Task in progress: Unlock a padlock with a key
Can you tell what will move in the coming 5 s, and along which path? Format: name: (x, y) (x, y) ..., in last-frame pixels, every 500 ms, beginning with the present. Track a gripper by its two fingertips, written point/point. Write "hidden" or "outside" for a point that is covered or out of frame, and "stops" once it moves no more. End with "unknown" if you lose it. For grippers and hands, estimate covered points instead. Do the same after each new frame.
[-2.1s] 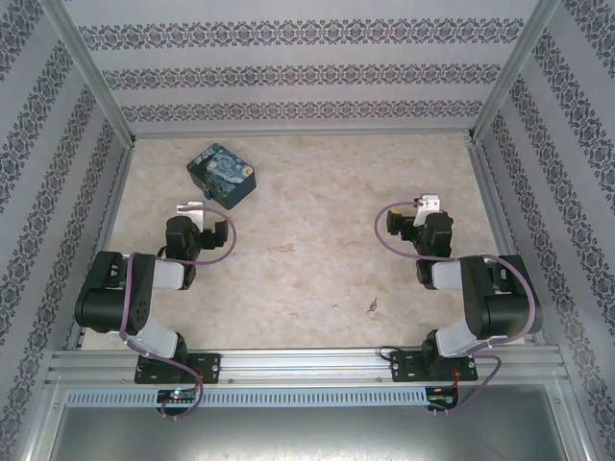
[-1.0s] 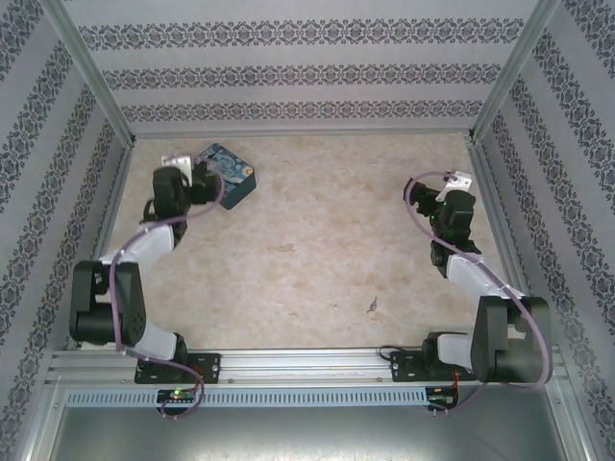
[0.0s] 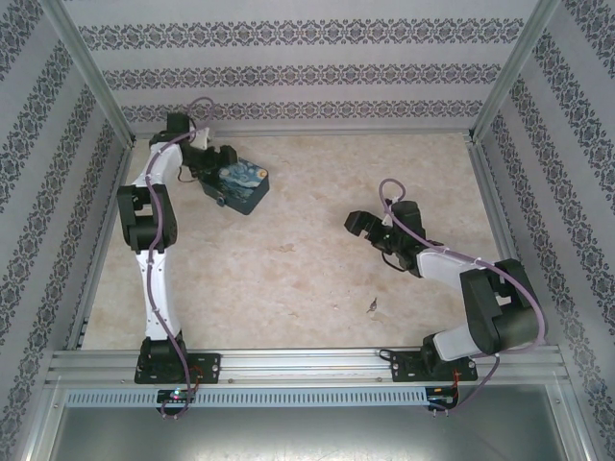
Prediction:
Starry Night tin box: (234, 184) (270, 210) (285, 216) (293, 222) (306, 238) stops
small blue padlock: (221, 201) (273, 235) (288, 241) (295, 247) (305, 264) stops
robot's left gripper: (215, 168)/(237, 160) (249, 221)/(272, 213) (248, 215)/(270, 200) (264, 209)/(286, 195) (277, 230)/(301, 218) (274, 234)/(299, 222) (256, 222)/(282, 212) (248, 229)/(275, 218) (253, 232)/(279, 220) stops
robot's right gripper: (349, 221)/(371, 233) (336, 228)/(358, 239) (319, 197)/(338, 207) (308, 205)/(323, 215) (320, 227)/(337, 238) (325, 225)/(345, 238) (369, 244)/(387, 256) (379, 292)/(394, 300) (374, 297)/(388, 302) (371, 297)/(384, 302) (371, 299)/(383, 303)

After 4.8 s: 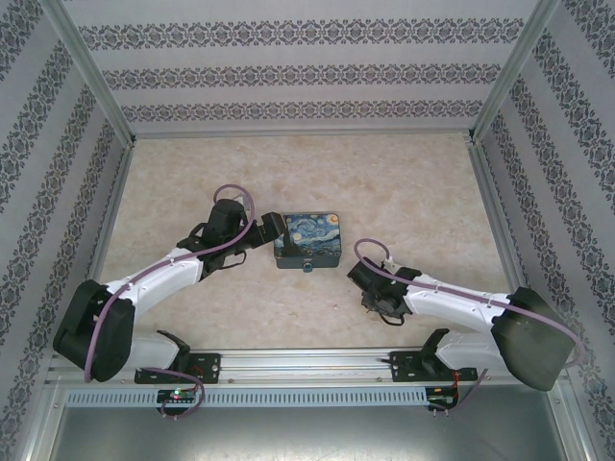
robot's left gripper: (257, 234)/(282, 222) (258, 235)/(283, 224) (258, 235)/(284, 223) (259, 235)/(284, 223) (259, 235)/(284, 223) (277, 236)/(296, 220) (301, 217)/(306, 203) (317, 220)/(320, 211) (324, 218)/(326, 212) stops
robot's right gripper: (371, 299)/(383, 303) (371, 299)/(382, 303) (367, 303)/(377, 307) (370, 303)/(378, 306) (370, 296)/(371, 296) (358, 247)/(359, 248) (333, 214)/(333, 215) (330, 210)/(330, 210) (329, 207)/(330, 208) (331, 210)/(331, 211) (349, 205)/(355, 217)

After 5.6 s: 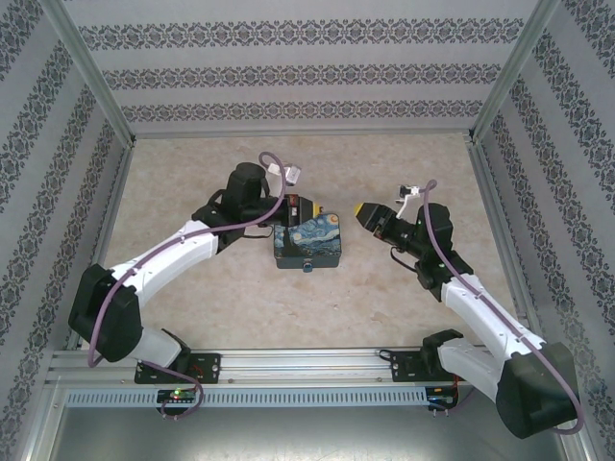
robot's left gripper: (319, 209)/(319, 209) (321, 217)/(322, 217) (323, 217)/(323, 217) (324, 215)/(324, 215) (321, 212)/(327, 212) (307, 210)/(316, 199) (314, 202)/(317, 193) (319, 206)/(322, 198) (321, 206)/(322, 202) (323, 203)/(323, 203) (323, 195)/(323, 195)
robot's right gripper: (355, 207)/(362, 211) (339, 216)/(344, 217) (327, 218)/(331, 218) (325, 215)/(327, 215) (326, 212)/(326, 212) (332, 212)/(332, 212) (331, 211)/(331, 211) (331, 211)/(332, 211) (329, 211)/(329, 212) (328, 212)/(329, 212) (344, 197)/(350, 204)

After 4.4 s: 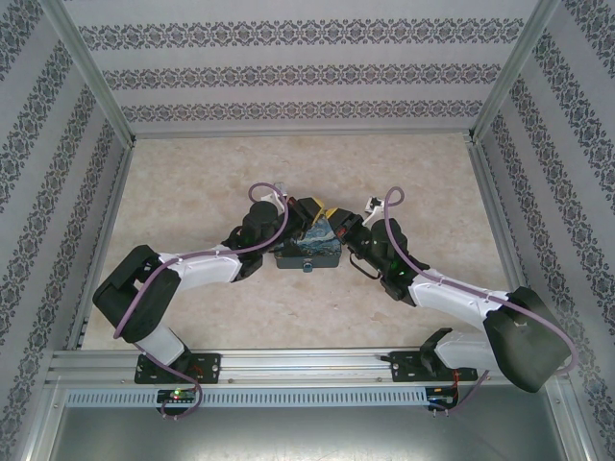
small metal keys on a ring: (323, 214) (324, 209) (329, 204) (326, 204) (324, 204) (324, 208) (326, 217) (329, 227) (330, 234) stops
robot's left gripper: (323, 204)/(324, 203) (323, 201)/(323, 201) (327, 191)/(327, 191) (325, 191)/(325, 190) (324, 188)/(324, 187) (323, 187)/(324, 187) (318, 192)/(322, 186) (287, 232)/(306, 228) (292, 283)/(314, 285) (297, 272)/(318, 276) (304, 267)/(323, 273)
robot's right gripper: (328, 212)/(329, 212) (342, 198)/(347, 206) (335, 199)/(340, 203) (326, 199)/(329, 201) (324, 197)/(326, 199) (324, 195)/(325, 197) (324, 196)/(325, 197) (337, 219)/(337, 220) (327, 234)/(328, 234) stops

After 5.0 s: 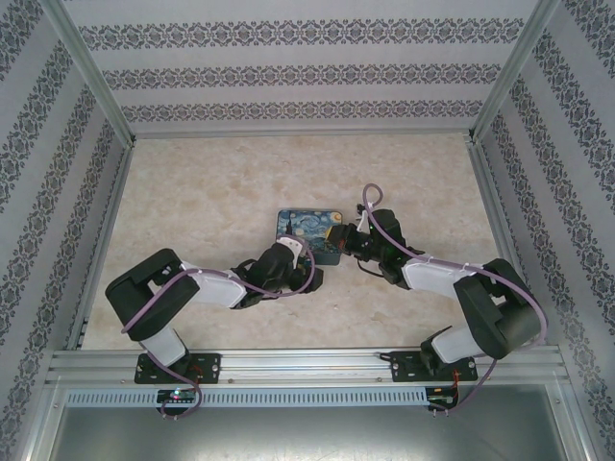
Starry Night tin box: (309, 236) (311, 233) (312, 230) (312, 229) (312, 228) (312, 228) (313, 227) (317, 226) (322, 229) stops
small metal keys on a ring: (326, 236) (324, 236) (323, 235) (323, 234) (323, 234) (323, 233) (323, 231) (330, 238) (338, 260) (337, 262) (333, 256)
robot's left gripper: (304, 267)/(323, 273) (310, 262)/(328, 269) (315, 258)/(332, 262) (315, 256)/(330, 257) (315, 256)/(324, 255) (316, 256)/(321, 255) (318, 256)/(319, 255) (320, 254)/(320, 254) (326, 252)/(326, 252) stops
robot's right gripper: (327, 233)/(327, 233) (325, 234)/(326, 234) (325, 232)/(325, 232) (324, 231)/(325, 231) (325, 230)/(325, 231) (325, 229)/(326, 229) (326, 229)/(326, 229) (333, 227)/(333, 227) (344, 265)/(344, 265) (341, 266)/(342, 266) (338, 257)/(339, 257)

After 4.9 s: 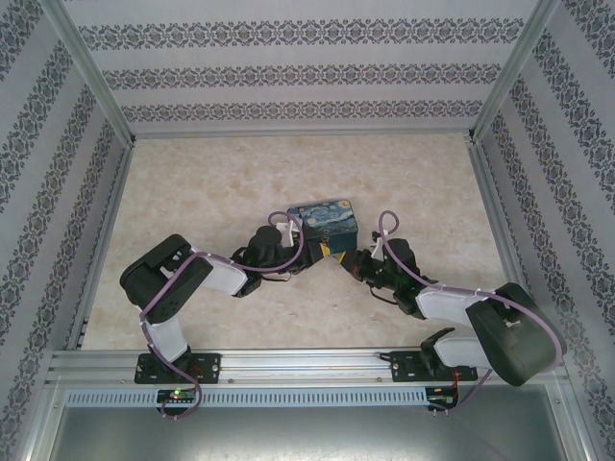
Starry Night tin box: (323, 229) (323, 229) (323, 228) (324, 228) (324, 228) (323, 227) (324, 224) (324, 219) (325, 214) (323, 212) (320, 209)
small blue padlock: (328, 250) (328, 250) (328, 249) (328, 249) (329, 249) (328, 248) (329, 244) (329, 239) (329, 233) (328, 231) (325, 229)
small metal keys on a ring: (333, 256) (333, 255) (334, 254) (334, 254) (334, 254) (334, 253) (335, 250) (335, 243) (334, 235) (332, 232) (330, 229)
robot's left gripper: (328, 251)/(329, 251) (328, 252)/(329, 251) (329, 250)/(329, 250) (329, 251)/(329, 251) (329, 251)/(329, 250) (329, 251)/(329, 250) (330, 247)/(330, 246) (330, 240)/(330, 240) (329, 234)/(329, 234) (327, 232)/(327, 232) (325, 229)/(325, 229)
robot's right gripper: (339, 258)/(339, 258) (337, 254)/(338, 255) (337, 253)/(338, 253) (339, 252)/(339, 253) (339, 252)/(339, 253) (337, 253)/(337, 253) (339, 248)/(339, 249) (339, 241)/(340, 241) (338, 233)/(339, 233) (337, 229)/(337, 229) (333, 226)/(333, 226)

